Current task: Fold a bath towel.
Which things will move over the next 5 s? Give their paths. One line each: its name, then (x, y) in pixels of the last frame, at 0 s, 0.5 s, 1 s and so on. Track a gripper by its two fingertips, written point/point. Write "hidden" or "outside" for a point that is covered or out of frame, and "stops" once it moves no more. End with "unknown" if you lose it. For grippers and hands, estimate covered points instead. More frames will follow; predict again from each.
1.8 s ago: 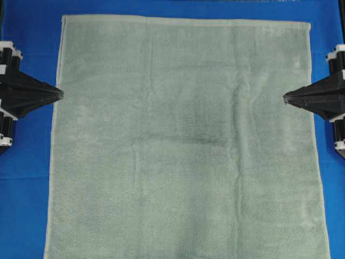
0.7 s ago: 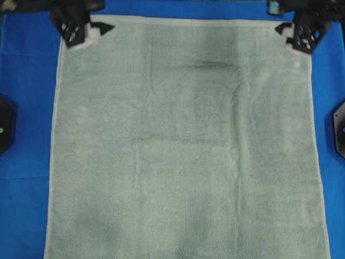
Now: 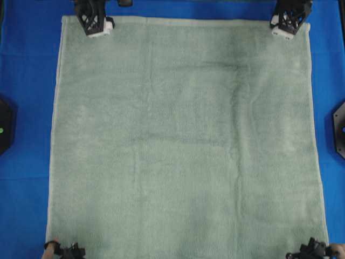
pale green bath towel: (185, 144) (185, 144) (186, 141) (186, 147) (185, 167) (185, 187) (185, 196) stops
robot's left gripper: outside/(115, 29) (113, 21)/(113, 26) (105, 17)/(106, 22) (97, 9)/(97, 14) (93, 113)/(93, 118) (96, 208)/(96, 214) (96, 257)/outside outside (103, 245)/outside (81, 140)/(82, 170) (76, 125)/(81, 155)
robot's right gripper: (269, 28)/(277, 2) (273, 27)/(276, 18) (273, 23)/(276, 14) (280, 23)/(283, 13) (284, 118)/(287, 108) (299, 215)/(301, 204) outside/(304, 254) outside outside/(300, 239) (303, 158)/(317, 131) (296, 151)/(309, 127)

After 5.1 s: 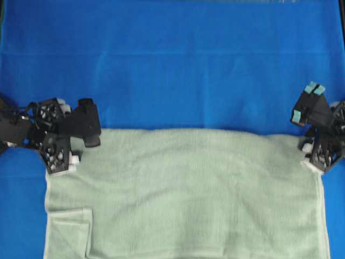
pale green bath towel: (185, 199) (185, 199) (183, 186) (175, 140) (179, 132) (219, 132) (235, 151) (189, 145) (178, 143) (175, 142) (172, 141)
robot's left gripper: (77, 125)/(82, 154) (80, 138)/(82, 147) (62, 123)/(64, 132) (31, 156)/(33, 166) (74, 247)/outside outside outside (70, 204)/(73, 213) (58, 172)/(61, 179) (48, 154)/(60, 186) (49, 151)/(61, 183)
robot's right gripper: (296, 151)/(308, 128) (294, 146)/(300, 136) (291, 129)/(298, 116) (285, 85)/(295, 69) outside outside (315, 17)/(330, 4) (229, 9)/outside (205, 9)/outside (239, 29)/(260, 3) (266, 57)/(286, 33)

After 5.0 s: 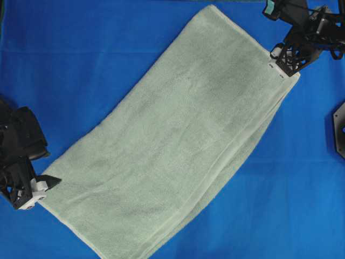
pale green bath towel: (172, 141) (172, 141) (172, 142) (170, 143) (160, 149) (145, 166) (144, 167) (144, 167) (142, 166) stops
robot's left gripper: (49, 151)/(61, 183) (49, 151)/(62, 183) (49, 151)/(62, 183) (49, 151)/(62, 183) (49, 151)/(62, 183) (49, 151)/(62, 183) (49, 151)/(62, 183) (49, 149)/(61, 182) (74, 200)/(55, 237) (98, 225)/(74, 255) (103, 218)/(83, 245)
robot's right gripper: (267, 57)/(287, 32) (262, 69)/(280, 47) (266, 69)/(274, 59) (261, 73)/(270, 64) (220, 113)/(228, 102) (179, 167)/(187, 153) (171, 177)/(178, 163) (165, 199)/(177, 167) (188, 167)/(201, 135) (198, 155)/(212, 125) (199, 155)/(213, 125)

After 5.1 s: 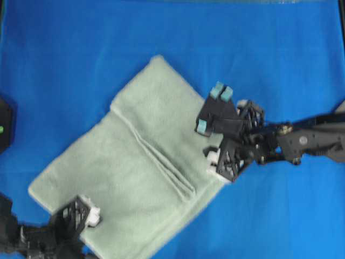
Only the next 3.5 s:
pale green bath towel: (141, 166) (141, 166) (155, 152) (179, 133) (181, 136) stops
robot's left gripper: (103, 217)/(84, 243) (97, 223)/(93, 228) (121, 184)/(116, 188) (212, 128)/(206, 131) (221, 117)/(216, 121) (229, 88)/(209, 116) (177, 92)/(169, 132) (109, 91)/(105, 137)
robot's right gripper: (200, 155)/(214, 125) (200, 156)/(214, 126) (225, 147)/(239, 118) (276, 125)/(294, 98) (279, 124)/(296, 96) (275, 125)/(292, 97) (256, 119)/(269, 86) (244, 123)/(250, 82)

